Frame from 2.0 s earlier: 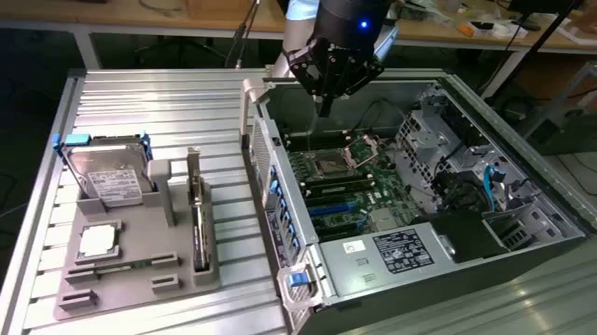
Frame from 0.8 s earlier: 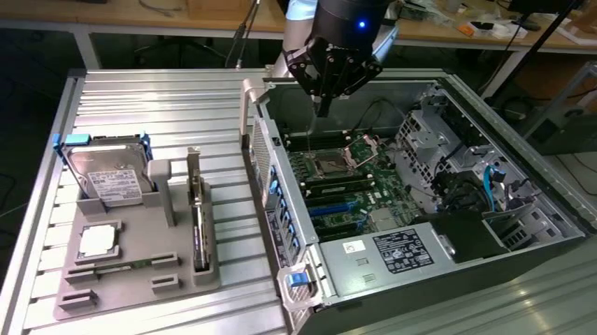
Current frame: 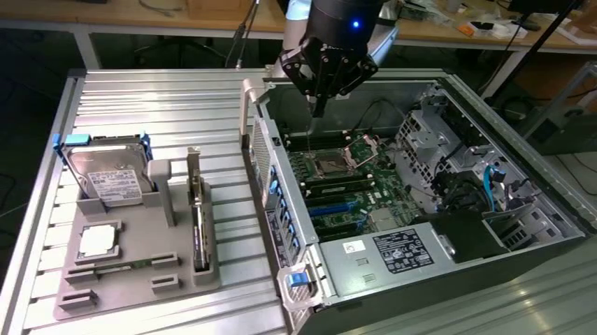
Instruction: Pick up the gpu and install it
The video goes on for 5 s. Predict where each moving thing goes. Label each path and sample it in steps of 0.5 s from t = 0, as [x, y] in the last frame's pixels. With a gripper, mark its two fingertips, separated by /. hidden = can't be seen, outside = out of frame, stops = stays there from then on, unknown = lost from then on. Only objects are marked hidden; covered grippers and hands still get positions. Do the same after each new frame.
gripper: [315, 112]/[315, 112] [313, 112]/[313, 112] [311, 112]/[311, 112] [310, 113]/[309, 113] [308, 113]/[308, 113] [304, 113]/[304, 113] [302, 113]/[301, 113] [299, 115]/[299, 115] [295, 116]/[295, 116] [292, 116]/[292, 116] [289, 116]/[289, 116]

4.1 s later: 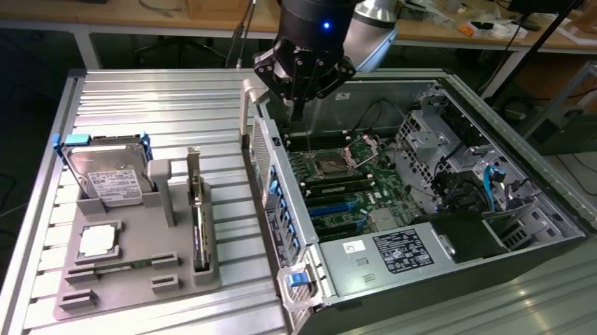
gripper: [295, 116]/[294, 116] [292, 116]/[291, 116] [289, 116]/[289, 116] [286, 117]/[285, 117] [283, 117]/[283, 117] [281, 117]/[281, 117] [279, 117]/[279, 117] [277, 117]/[276, 117] [274, 118]/[274, 118] [272, 118]/[271, 118] [269, 118]/[269, 118]

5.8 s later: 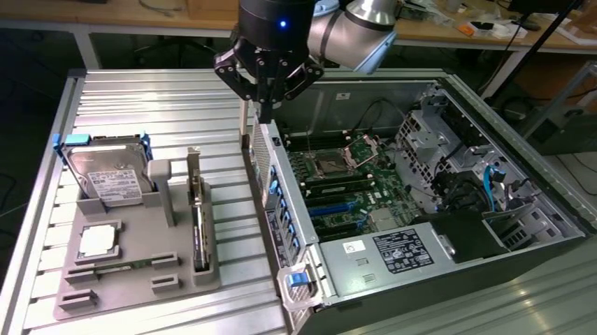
gripper: [264, 118]/[264, 118] [263, 119]/[262, 119] [261, 121]/[260, 121] [258, 122]/[257, 122] [255, 122]/[255, 122] [252, 123]/[252, 123] [249, 123]/[249, 123] [247, 124]/[246, 124] [244, 124]/[244, 124] [242, 124]/[241, 124] [239, 125]/[239, 125]

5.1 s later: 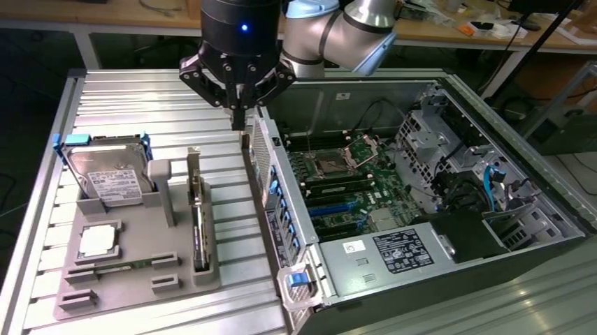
gripper: [239, 125]/[238, 125] [236, 125]/[235, 125] [233, 126]/[232, 126] [230, 126]/[230, 126] [228, 126]/[227, 126] [225, 126]/[225, 126] [223, 126]/[223, 127] [222, 127]/[221, 127] stops

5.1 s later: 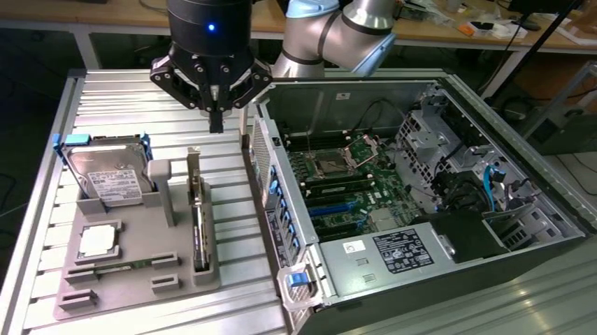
gripper: [217, 127]/[217, 127] [215, 127]/[215, 127] [214, 127]/[213, 127] [212, 127]/[212, 127] [211, 127]/[210, 128] [209, 128]/[209, 128] [208, 128]/[207, 128] [206, 128]/[206, 128] [202, 130]/[202, 130] stops

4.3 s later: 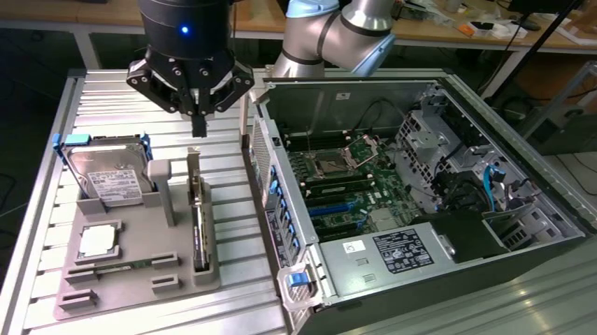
gripper: [200, 131]/[199, 131] [199, 131]/[199, 131] [199, 131]/[199, 131] [199, 131]/[199, 131] [207, 131]/[191, 132] [214, 130]/[183, 131] [217, 130]/[180, 131] [217, 130]/[180, 131] [217, 130]/[180, 131] [217, 131]/[180, 133] [217, 137]/[180, 138]

